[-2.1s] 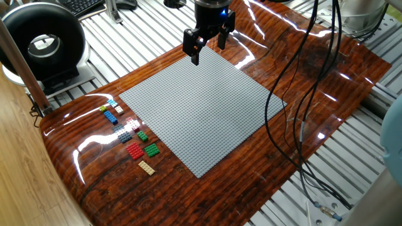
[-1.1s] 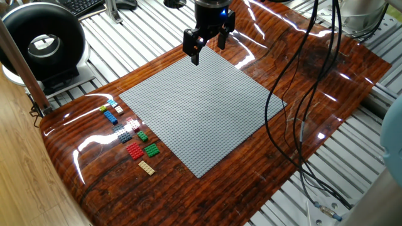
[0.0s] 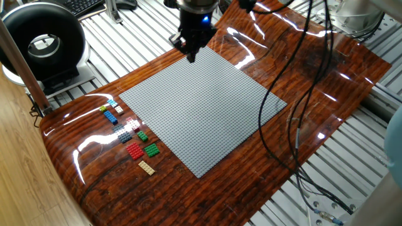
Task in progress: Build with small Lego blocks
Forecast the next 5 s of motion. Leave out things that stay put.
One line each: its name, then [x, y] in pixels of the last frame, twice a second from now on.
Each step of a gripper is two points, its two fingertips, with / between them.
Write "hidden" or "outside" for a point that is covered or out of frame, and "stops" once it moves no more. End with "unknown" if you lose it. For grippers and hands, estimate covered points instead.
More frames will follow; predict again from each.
gripper: [187, 61]/[190, 61] [180, 69]/[185, 67] [171, 76]/[183, 69] [154, 85]/[171, 75] [152, 88]/[169, 77] [145, 89]/[163, 79] [140, 92]/[155, 84] [136, 95]/[154, 85] [125, 99]/[143, 90] [122, 101]/[140, 91] [112, 106]/[131, 97]

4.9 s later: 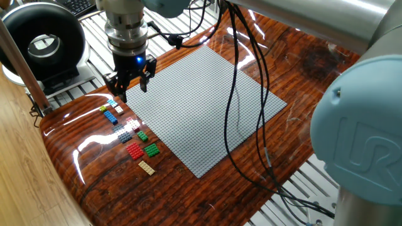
gripper: [116, 103]/[135, 94] [114, 106]/[133, 96] [114, 106]/[133, 96] [116, 109]/[135, 99] [120, 112]/[138, 101] [119, 112]/[137, 101] [120, 116]/[139, 105] [124, 116]/[143, 105] [125, 117]/[143, 107] [127, 119]/[145, 109] [127, 121]/[145, 110]

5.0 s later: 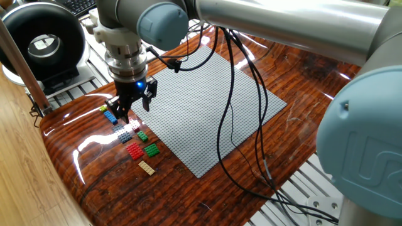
gripper: [128, 121]/[146, 110] [126, 123]/[144, 113] [127, 125]/[145, 114] [123, 125]/[141, 114] [121, 124]/[139, 113] [120, 125]/[137, 114] [124, 123]/[140, 113] [127, 123]/[143, 114] [129, 122]/[145, 113] [129, 123]/[145, 114] [130, 123]/[143, 117]

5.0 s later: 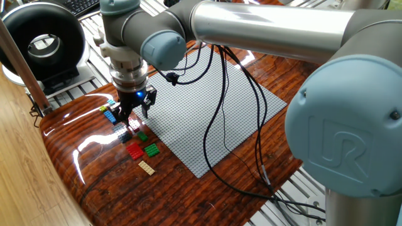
red rectangular Lego brick: [133, 124] [133, 124] [137, 122] [137, 122] [136, 122] [133, 121] [133, 121] [133, 121] [139, 112] [157, 105] [164, 102]
gripper: [129, 123]/[145, 115] [130, 123]/[143, 117] [137, 120]/[137, 119] [138, 120]/[139, 120] [136, 121]/[137, 120] [134, 118]/[134, 118] [132, 119]/[133, 119] [130, 119]/[131, 118] [130, 116]/[130, 115] [133, 111]/[134, 111] [153, 106]/[153, 105]

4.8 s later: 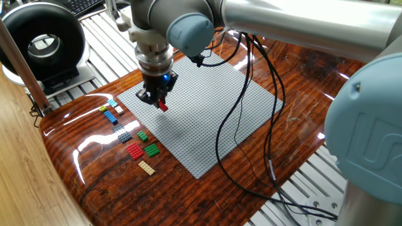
red rectangular Lego brick: [161, 104] [170, 99] [179, 93] [183, 91] [184, 90] [182, 89] [180, 91] [178, 93] [177, 94] stops
gripper: [160, 104]/[160, 103] [169, 101]/[170, 101] [179, 94]/[179, 94] [181, 89]/[181, 89] [183, 89]/[183, 89] [179, 89]/[179, 89] [174, 89]/[174, 89] [175, 91]/[175, 91] [174, 93]/[175, 93] stops

